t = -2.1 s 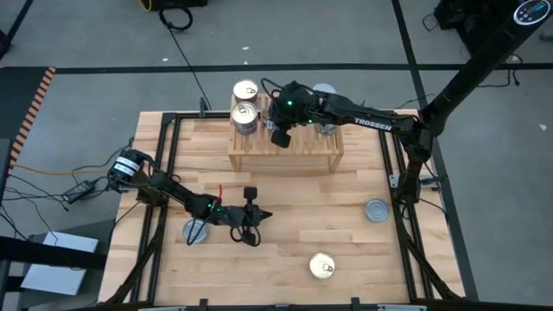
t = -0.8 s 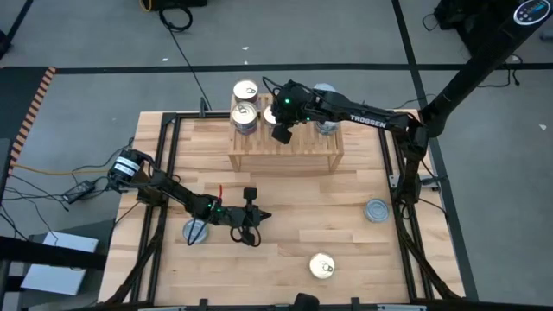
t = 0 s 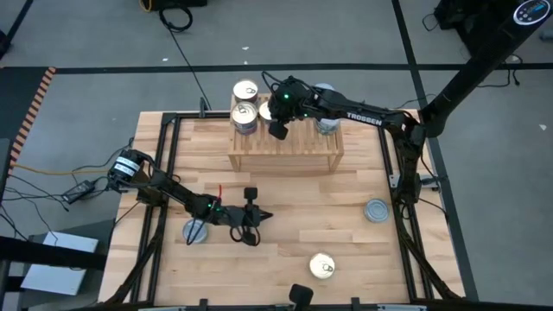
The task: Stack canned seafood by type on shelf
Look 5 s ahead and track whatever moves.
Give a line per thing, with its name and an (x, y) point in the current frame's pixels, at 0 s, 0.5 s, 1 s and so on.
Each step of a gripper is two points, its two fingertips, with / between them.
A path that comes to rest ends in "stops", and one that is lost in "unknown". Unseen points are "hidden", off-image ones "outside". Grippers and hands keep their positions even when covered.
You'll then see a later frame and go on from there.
blue-gray can: (376, 211) (376, 211) (376, 211) (376, 211) (376, 211) hidden hidden hidden hidden (323, 223) (321, 223)
robot's left gripper: (273, 215)/(273, 215) (268, 199)/(268, 199) (264, 190)/(264, 190) (264, 193)/(264, 193) (264, 203)/(264, 203) (265, 207)/(265, 207) stops
robot's right gripper: (272, 115)/(272, 114) (270, 114)/(270, 114) (270, 111)/(270, 111) (285, 120)/(285, 120) (307, 166)/(307, 165) (335, 219)/(335, 219) (366, 218)/(366, 218) (380, 211)/(380, 210) (363, 219)/(363, 219) (334, 222)/(334, 222) (326, 225)/(327, 224)

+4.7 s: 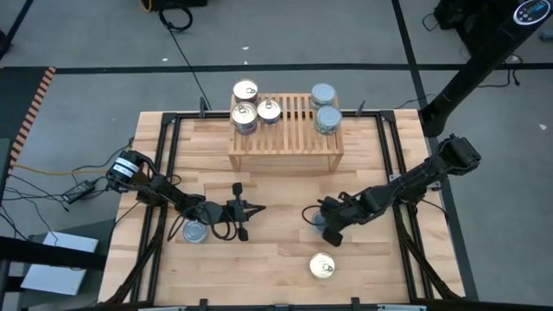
blue-gray can: (323, 223) (319, 223) (315, 223) (313, 223) (310, 222) (302, 217) (301, 217) (301, 218) (297, 219) stops
robot's left gripper: (266, 208)/(266, 208) (266, 208)/(266, 208) (266, 208)/(266, 208) (279, 213)/(279, 213) (299, 219)/(299, 219) (295, 207)/(295, 209) (292, 202)/(294, 207) (292, 206)/(293, 210) (292, 208)/(292, 208) (292, 202)/(292, 202) (288, 205)/(289, 211)
robot's right gripper: (326, 223)/(326, 223) (336, 220)/(336, 220) (332, 228)/(333, 228) (326, 227)/(326, 227) (328, 232)/(328, 231) (309, 230)/(309, 229) stops

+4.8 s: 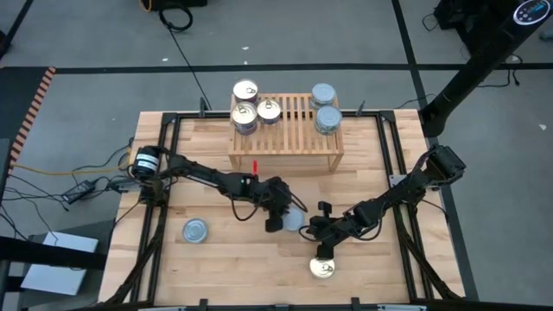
robot's right gripper: (307, 233)/(307, 232) (307, 233)/(307, 232) (307, 233)/(307, 232) (307, 233)/(307, 232) (306, 231)/(306, 230) (308, 233)/(308, 232) (308, 233)/(308, 232) (316, 248)/(316, 248) stops

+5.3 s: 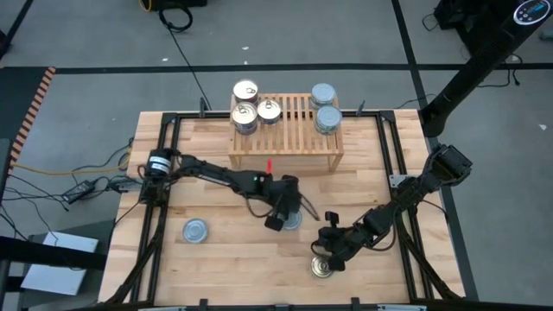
robot's left gripper: (294, 210)/(294, 210) (288, 220)/(288, 220) (287, 211)/(287, 211) (281, 202)/(281, 202) (281, 203)/(281, 203) (281, 203)/(281, 204) (281, 204)/(281, 204) (280, 207)/(280, 207) (281, 207)/(281, 207) (287, 209)/(287, 209) (286, 208)/(286, 209)
robot's right gripper: (315, 245)/(315, 245) (303, 233)/(303, 231) (298, 228)/(298, 226) (295, 231)/(295, 224) (288, 229)/(288, 222) (292, 236)/(292, 229) (293, 232)/(293, 229) (294, 233)/(294, 233) (297, 238)/(297, 237) (297, 235)/(297, 235) (294, 226)/(294, 225)

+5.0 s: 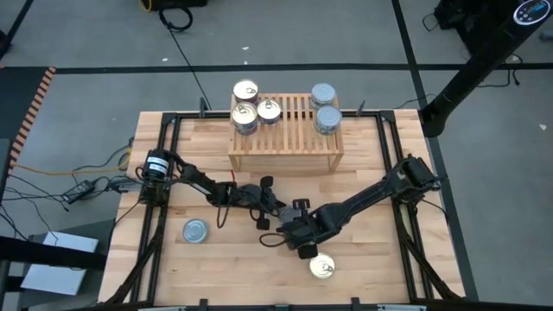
blue-gray can: (290, 218) hidden hidden hidden hidden hidden hidden hidden hidden (288, 145) (292, 129)
robot's left gripper: (286, 208)/(286, 209) (285, 211)/(285, 211) (283, 207)/(283, 207) (270, 204)/(270, 204) stops
robot's right gripper: (294, 226)/(294, 225) (292, 217)/(292, 216) (294, 218)/(294, 216) (292, 220)/(292, 211) (294, 216)/(292, 203) (298, 215)/(295, 200) (298, 216)/(296, 204) (297, 214)/(295, 205) (290, 197)/(289, 187) (292, 148)/(292, 140) (301, 118)/(301, 110)

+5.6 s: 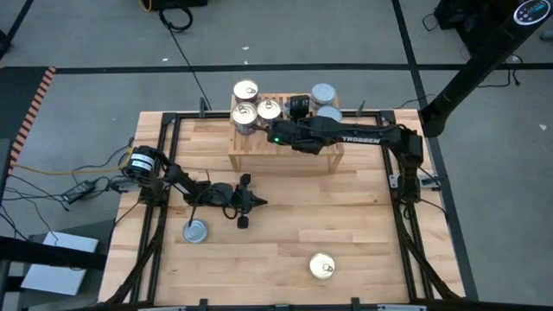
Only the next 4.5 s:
robot's right gripper: (297, 115)/(297, 107) (299, 119)/(298, 109) (298, 124)/(297, 110) (297, 124)/(298, 109) (293, 115)/(293, 114) (295, 117)/(295, 116) (298, 115)/(299, 115) (302, 117)/(302, 116) (277, 110)/(277, 110) (276, 114)/(276, 113)

